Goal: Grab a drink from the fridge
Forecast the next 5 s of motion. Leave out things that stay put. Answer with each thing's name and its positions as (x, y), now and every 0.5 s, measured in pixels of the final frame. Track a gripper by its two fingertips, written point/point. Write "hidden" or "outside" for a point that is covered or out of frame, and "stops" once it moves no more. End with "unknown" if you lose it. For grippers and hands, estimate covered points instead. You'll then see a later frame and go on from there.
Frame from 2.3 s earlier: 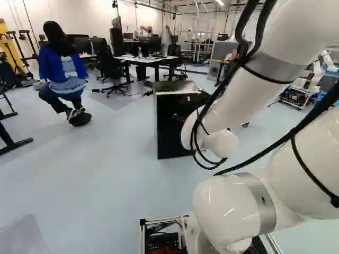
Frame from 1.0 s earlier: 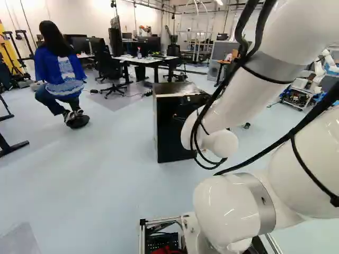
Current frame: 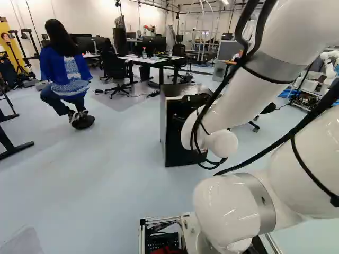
black mini fridge door: (191, 132) (194, 134) (197, 136) stops
robot's right gripper: (175, 116)/(198, 115) (175, 116)/(198, 115) (175, 116)/(198, 115) (175, 116)/(198, 115) (175, 114)/(198, 113) (173, 108)/(196, 110) (173, 107)/(195, 110) (171, 109)/(193, 113) (167, 109)/(189, 113) (164, 109)/(185, 113) (163, 110)/(183, 114)

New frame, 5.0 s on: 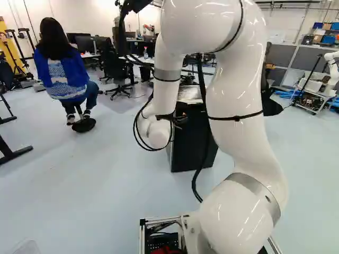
robot's right gripper: (163, 110)/(183, 114) (165, 111)/(184, 116) (168, 111)/(186, 118) (171, 109)/(187, 117) (173, 109)/(189, 117) (175, 108)/(189, 117) (175, 108)/(190, 118) (177, 109)/(191, 118) (179, 109)/(192, 119) (180, 110)/(194, 121) (181, 111)/(195, 123)

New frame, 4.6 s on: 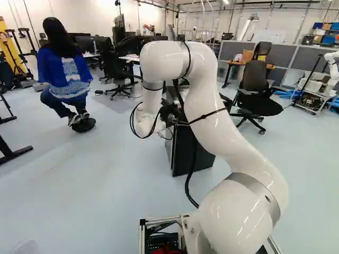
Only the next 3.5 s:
black mini fridge door: (199, 139) (199, 140) (200, 141) (201, 143) (203, 146) (206, 149) (209, 152) (211, 155)
robot's right gripper: (180, 110)/(194, 121) (181, 112)/(195, 123) (183, 113)/(197, 125) (186, 114)/(200, 126) (191, 116)/(204, 130) (197, 121)/(210, 136) (204, 125)/(216, 141) (214, 127)/(226, 144)

